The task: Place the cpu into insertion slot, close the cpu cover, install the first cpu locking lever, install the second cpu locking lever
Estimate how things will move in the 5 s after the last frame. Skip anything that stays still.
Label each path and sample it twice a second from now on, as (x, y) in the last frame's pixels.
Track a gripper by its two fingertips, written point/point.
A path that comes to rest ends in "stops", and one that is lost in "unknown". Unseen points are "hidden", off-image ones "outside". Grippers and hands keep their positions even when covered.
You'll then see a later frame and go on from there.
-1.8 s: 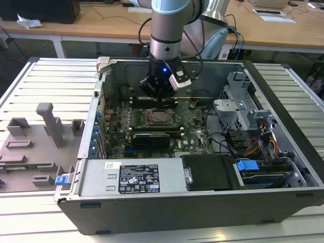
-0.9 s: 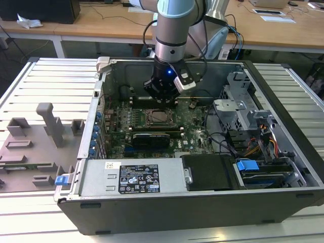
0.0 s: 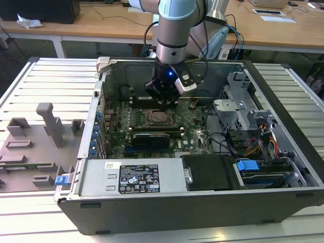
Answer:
gripper: (163, 109)/(163, 109) (163, 109)/(163, 109) (164, 109)/(164, 109) (164, 115)/(164, 115) (164, 113)/(164, 113) (164, 111)/(164, 111) (164, 109)/(164, 109) (165, 106)/(165, 106) (165, 104)/(165, 104) stops

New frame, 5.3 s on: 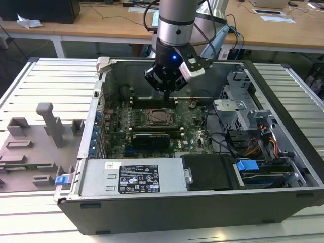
gripper: (165, 101)/(165, 101) (165, 101)/(165, 101) (165, 101)/(165, 101) (166, 103)/(165, 103) (166, 104)/(166, 104) (166, 106)/(166, 106) (166, 107)/(166, 107) (166, 109)/(166, 109) (166, 110)/(166, 110) (166, 112)/(166, 112) (166, 114)/(166, 114)

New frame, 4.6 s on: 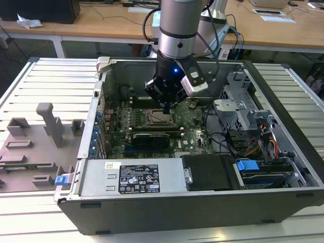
metal cpu locking lever: (158, 119) (158, 119) (158, 119) (158, 120) (158, 120) (158, 122) (157, 124) stops
gripper: (166, 112)/(166, 112) (166, 115)/(166, 115) (164, 114)/(164, 114) (164, 116)/(164, 116) (162, 117)/(162, 117) (154, 120)/(154, 120) (151, 124)/(151, 124) (145, 127)/(144, 127) stops

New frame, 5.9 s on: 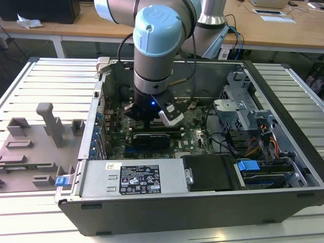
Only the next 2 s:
gripper: (148, 125)/(148, 125) (152, 122)/(152, 122) (157, 120)/(157, 120) (159, 118)/(159, 118) (159, 113)/(159, 113)

